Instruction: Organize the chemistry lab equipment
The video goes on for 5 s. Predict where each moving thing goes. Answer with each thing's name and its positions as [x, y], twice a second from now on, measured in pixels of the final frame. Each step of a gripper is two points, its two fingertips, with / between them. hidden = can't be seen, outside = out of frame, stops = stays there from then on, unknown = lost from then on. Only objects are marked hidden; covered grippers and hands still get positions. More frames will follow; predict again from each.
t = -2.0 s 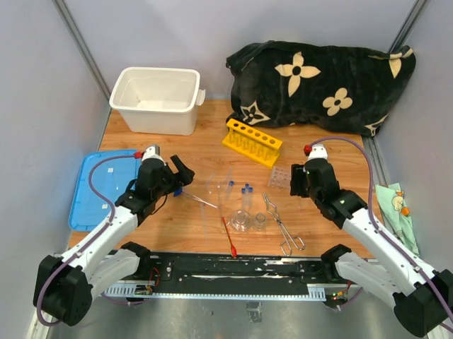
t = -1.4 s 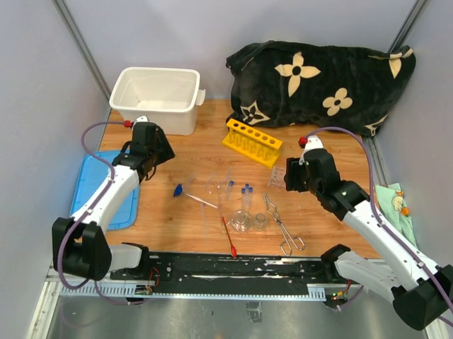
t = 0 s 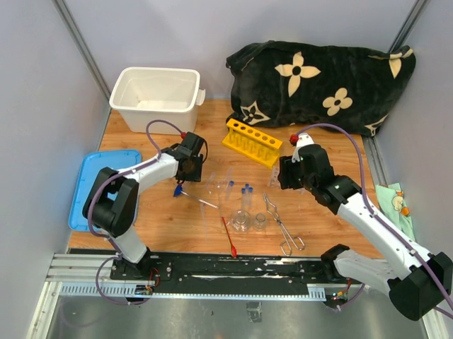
clear glass test tube: [190, 179] hidden hidden hidden hidden [200, 176] [213, 176] [225, 175] [228, 175] stops
robot's left gripper: [186, 179]/[196, 180] [176, 188]/[186, 189] [183, 183]/[191, 184] [184, 183]/[192, 184] [185, 187]/[188, 187] [195, 174]/[197, 174] [221, 178]/[223, 179] [227, 181]/[229, 182] stops
robot's right gripper: [279, 177]/[293, 173] [278, 176]/[291, 172] [278, 177]/[291, 173] [278, 177]/[292, 173] [278, 177]/[291, 173] [272, 173]/[284, 170] [250, 170]/[260, 167] [237, 171]/[245, 168] [233, 168]/[239, 166] [231, 168]/[235, 167] [231, 168]/[232, 168]

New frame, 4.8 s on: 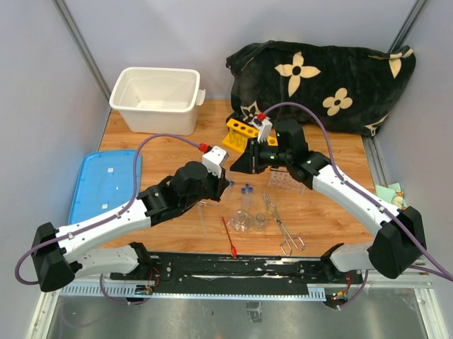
clear glass test tube: [229, 175] [234, 176] [263, 162] [271, 154] [273, 148] [271, 150] stops
robot's left gripper: [227, 180]/[229, 182] [213, 174]/[233, 182] [208, 180]/[230, 186] [207, 184]/[229, 189] [209, 188]/[230, 193] [210, 188]/[230, 193] [210, 188]/[231, 194] [208, 188]/[228, 193] [185, 176]/[198, 177] [195, 178]/[206, 180] [199, 180]/[210, 182]
robot's right gripper: [231, 168]/[232, 168] [237, 168]/[238, 167] [265, 152]/[266, 152] [276, 142]/[277, 142] [272, 138]/[273, 138] [270, 140]/[271, 140] [266, 143]/[272, 141] [268, 140]/[276, 139] [286, 145]/[294, 143] [286, 155]/[293, 154] [285, 158]/[293, 156]

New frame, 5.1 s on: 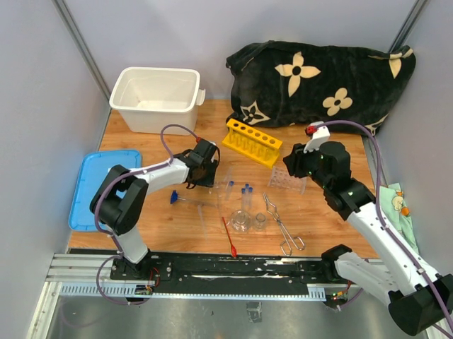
clear glass test tube: [210, 182] [210, 182] [207, 177] [216, 175] [223, 180] [226, 178] [232, 173] [261, 147] [265, 142] [263, 142] [263, 146]
robot's left gripper: [200, 182]/[210, 184] [204, 184]/[207, 184] [202, 178]/[204, 178] [213, 182]/[215, 183] [218, 187]/[220, 188] [217, 186]/[220, 187] [213, 181]/[226, 187] [209, 185]/[231, 193] stops
robot's right gripper: [285, 158]/[292, 156] [284, 159]/[292, 157] [270, 160]/[277, 158] [230, 168]/[235, 165] [221, 170]/[226, 168] [221, 170]/[223, 169] [230, 163]/[232, 162] [259, 139]/[262, 138] [263, 131]/[266, 130] [261, 129]/[263, 128] [262, 135]/[264, 134]

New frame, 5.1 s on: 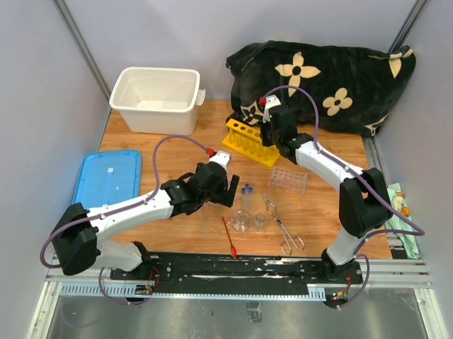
clear glass test tube: [228, 177] [228, 177] hidden hidden [228, 177] [228, 177] [228, 177] [226, 178] [220, 181] [224, 176] [229, 167]
robot's left gripper: [211, 186]/[234, 194] [211, 186]/[234, 194] [215, 188]/[233, 196] [211, 175]/[226, 180] [223, 170]/[235, 174] [216, 168]/[226, 171] [217, 173]/[227, 176] [219, 176]/[226, 177] [218, 184]/[220, 185] [219, 182]/[222, 182] [223, 174]/[226, 175]
robot's right gripper: [262, 135]/[264, 134] [260, 135]/[264, 134] [266, 131]/[270, 130] [289, 141]/[293, 140] [288, 146]/[292, 145] [287, 148]/[291, 147] [286, 148]/[290, 147] [286, 149]/[290, 148] [282, 150]/[286, 149] [276, 154]/[281, 152] [246, 159]/[252, 157]

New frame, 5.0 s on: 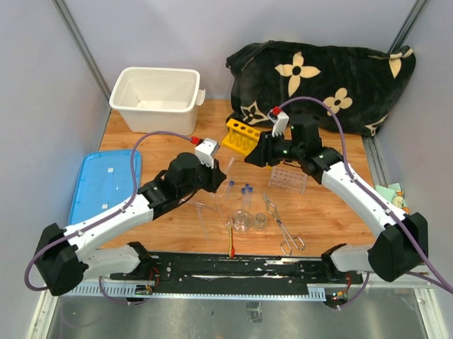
clear glass test tube: [229, 167] [229, 168] [229, 170] [230, 170] [230, 170] [236, 163] [251, 146] [257, 145] stops
robot's left gripper: [223, 174]/[226, 175] [222, 176]/[225, 177] [224, 177]/[226, 178] [225, 175]/[227, 176] [226, 174]/[228, 175] [219, 170]/[236, 179] [215, 180]/[232, 187] [217, 185]/[233, 191] stops
robot's right gripper: [245, 159]/[251, 157] [235, 157]/[239, 156] [233, 158]/[237, 157] [233, 157]/[235, 156] [231, 159]/[232, 158] [235, 155]/[237, 154] [255, 136]/[257, 135] [255, 132]/[257, 131] [253, 128]/[256, 127] [252, 132]/[254, 131] [251, 134]/[254, 133]

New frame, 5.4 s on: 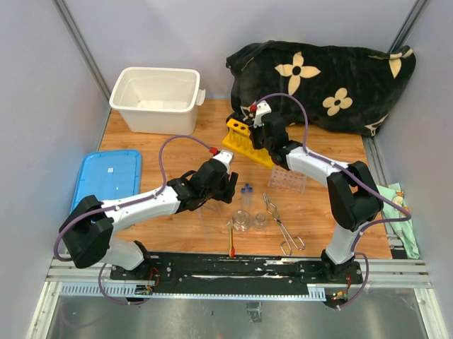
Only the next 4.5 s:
robot's left gripper: [218, 186]/[234, 192] [218, 186]/[235, 193] [216, 185]/[230, 190] [218, 180]/[230, 185] [218, 183]/[229, 188] [216, 180]/[228, 185] [210, 175]/[222, 179] [213, 183]/[224, 186] [217, 185]/[222, 187] [214, 188]/[216, 189]
robot's right gripper: [251, 136]/[253, 135] [249, 136]/[256, 133] [270, 132]/[279, 129] [278, 145]/[286, 143] [278, 147]/[286, 145] [276, 148]/[284, 146] [275, 149]/[283, 146] [275, 149]/[282, 147] [275, 149]/[282, 146] [263, 149]/[271, 146]

